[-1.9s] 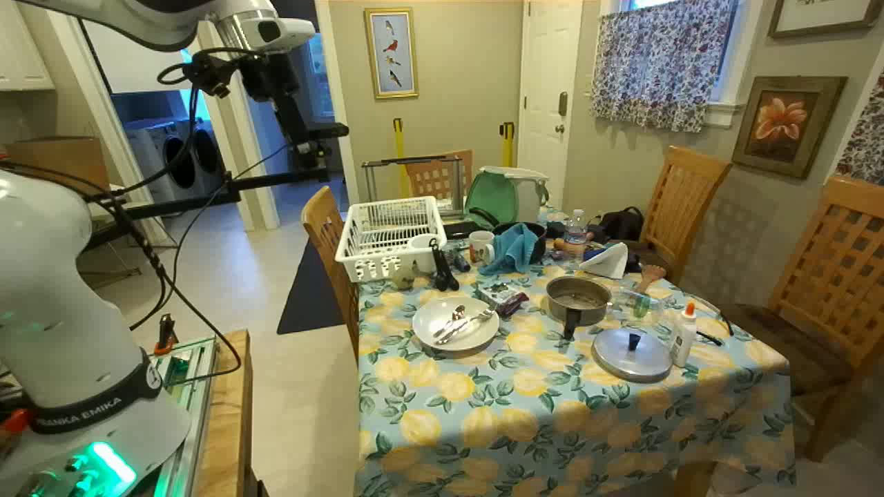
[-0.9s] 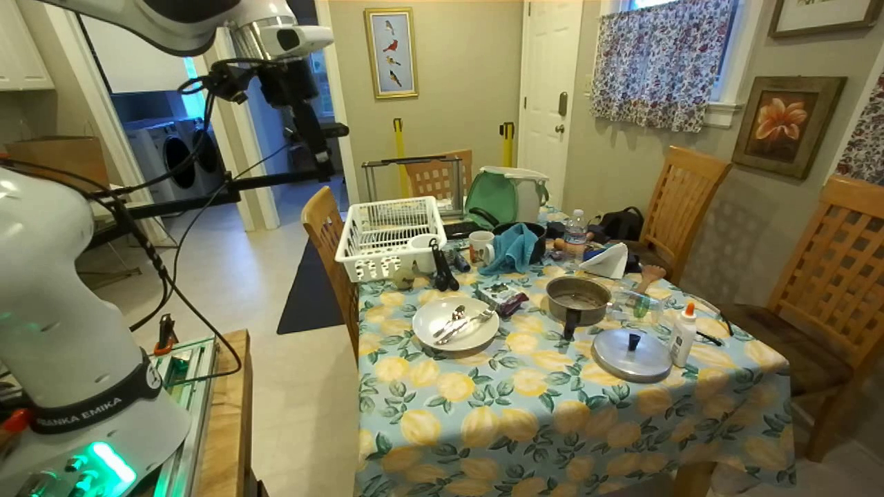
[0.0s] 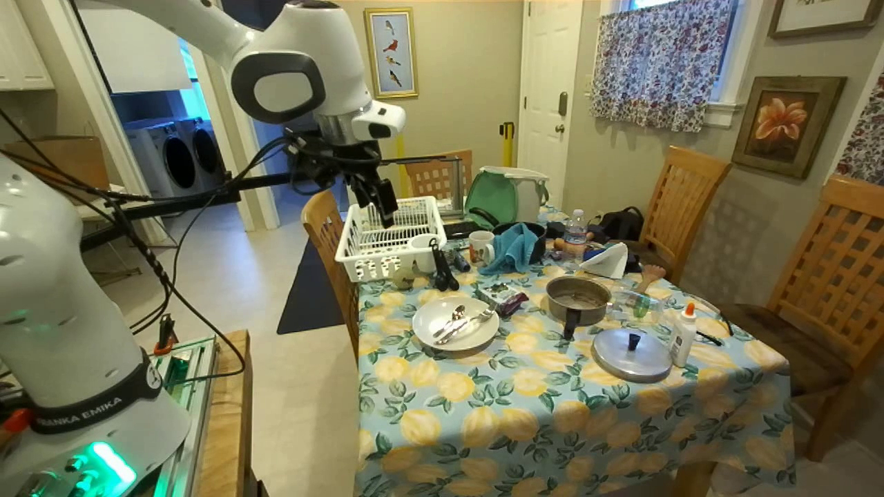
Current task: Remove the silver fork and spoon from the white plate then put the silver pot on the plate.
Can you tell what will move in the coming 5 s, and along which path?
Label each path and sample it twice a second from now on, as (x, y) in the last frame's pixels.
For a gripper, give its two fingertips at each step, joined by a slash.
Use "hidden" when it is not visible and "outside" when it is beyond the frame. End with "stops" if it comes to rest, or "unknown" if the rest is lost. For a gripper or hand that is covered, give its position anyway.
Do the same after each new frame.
gripper: (390, 225)/(367, 207) (392, 239)/(369, 219) (396, 250)/(375, 228) (417, 285)/(393, 265) (446, 297)/(419, 280) (444, 303)/(418, 284) (463, 305)/(435, 289) (476, 316)/(448, 301) (482, 325)/(454, 311) (479, 329)/(462, 319) (473, 325)/(470, 323)

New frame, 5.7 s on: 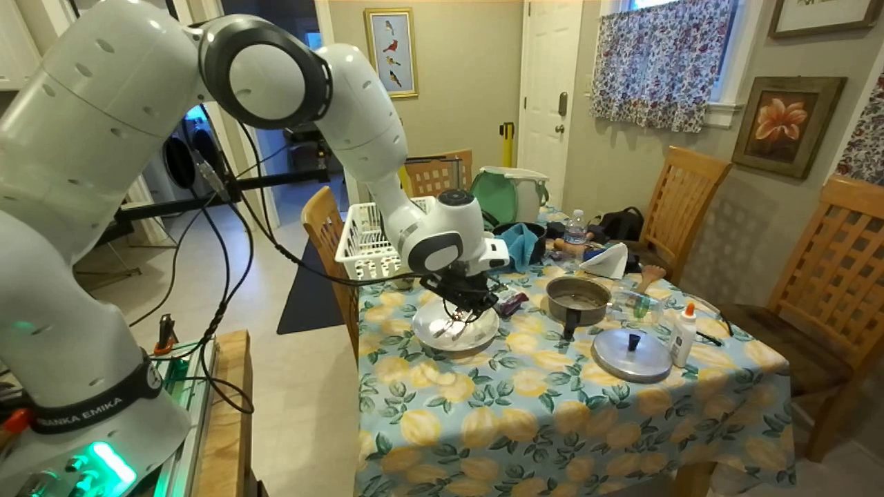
silver fork: (475, 316) (475, 337) (475, 357) (478, 372) (479, 382) stops
gripper: (479, 314)/(478, 313) (485, 328)/(484, 327) (486, 358)/(485, 357) (489, 368)/(482, 360) (493, 360)/(475, 339) (483, 323)/(459, 304) (469, 320)/(443, 304) (464, 326)/(440, 313) (460, 325)/(450, 320) (457, 324)/(455, 323) (468, 315)/(466, 314)

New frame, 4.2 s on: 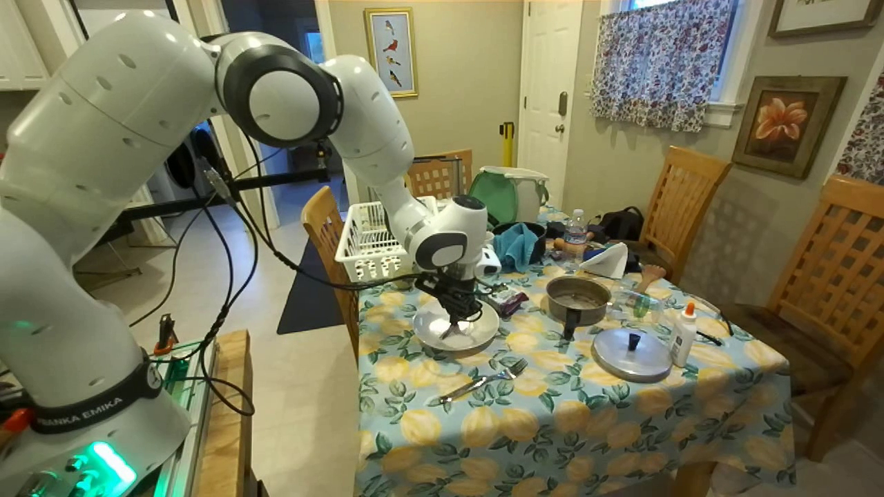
silver spoon: (453, 324) (457, 324) (470, 312) (473, 328) (476, 344) (477, 354) stops
gripper: (457, 324)/(454, 322) (458, 323)/(456, 322) (473, 313)/(471, 312) (474, 332)/(472, 330) (482, 346)/(481, 345) (480, 355)/(479, 353) (487, 362)/(480, 355) (500, 350)/(480, 332) (526, 333)/(499, 313) (535, 330)/(507, 311) (549, 322)/(520, 303)

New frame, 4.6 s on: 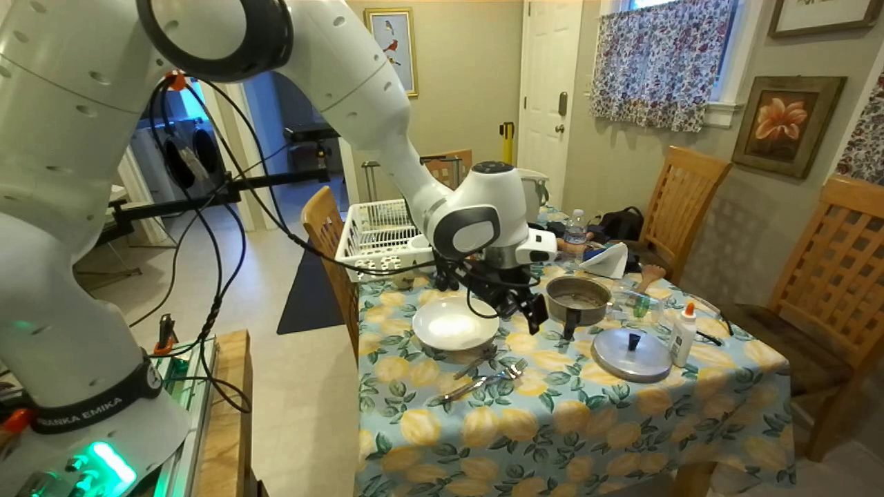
gripper: (534, 331)/(507, 311) (555, 319)/(526, 300) (564, 322)/(534, 301) (579, 332)/(546, 313) (582, 335)/(548, 319) (580, 338)/(555, 327) (577, 339)/(560, 332) (567, 336)/(564, 335) (560, 338)/(560, 338) (554, 341)/(554, 341) (567, 338)/(549, 333)

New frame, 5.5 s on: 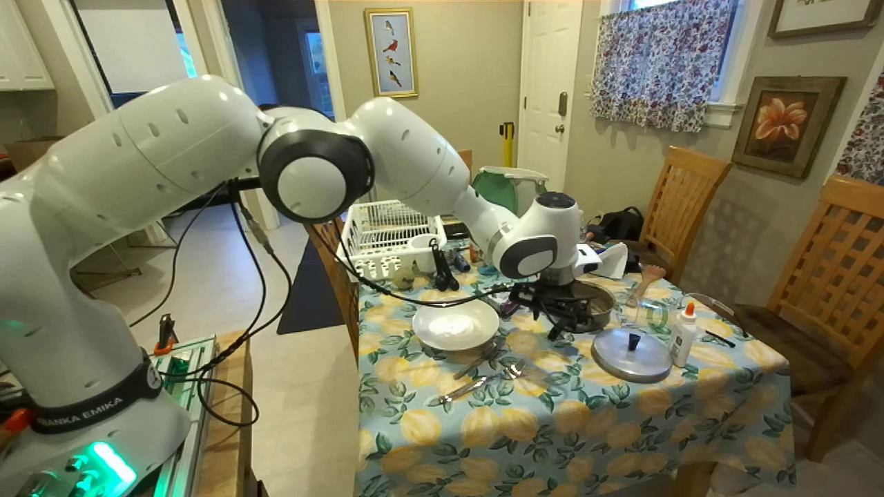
silver pot with black handle: (581, 308) (581, 308) (581, 308) (577, 305) (574, 302) (573, 297) (563, 288) (538, 271) (515, 266) (494, 273) (479, 283)
gripper: (574, 330)/(539, 319) (573, 330)/(538, 318) (573, 329)/(543, 318) (566, 323)/(554, 318) (562, 322)/(554, 319) (566, 317)/(557, 314) (560, 312)/(551, 309) (539, 300)/(530, 298) (511, 296)/(502, 294) (490, 306)/(480, 303) (475, 319)/(466, 316)

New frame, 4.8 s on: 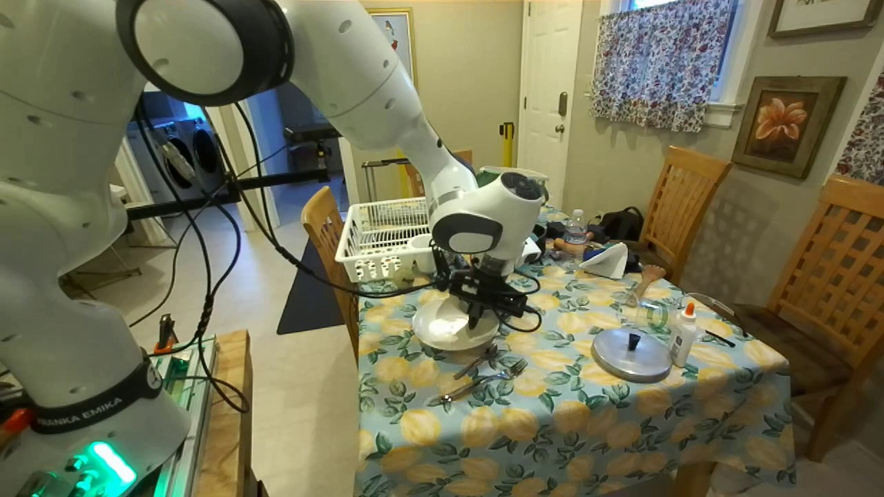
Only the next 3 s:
silver pot with black handle: (482, 280) (474, 287) (464, 298) (461, 302) (458, 310) (457, 321) (457, 323)
gripper: (480, 315)/(471, 312) (474, 319)/(464, 317) (462, 327)/(453, 324) (458, 332)/(449, 329) (460, 337)/(451, 336) (463, 341)/(452, 339) (477, 338)/(447, 334)

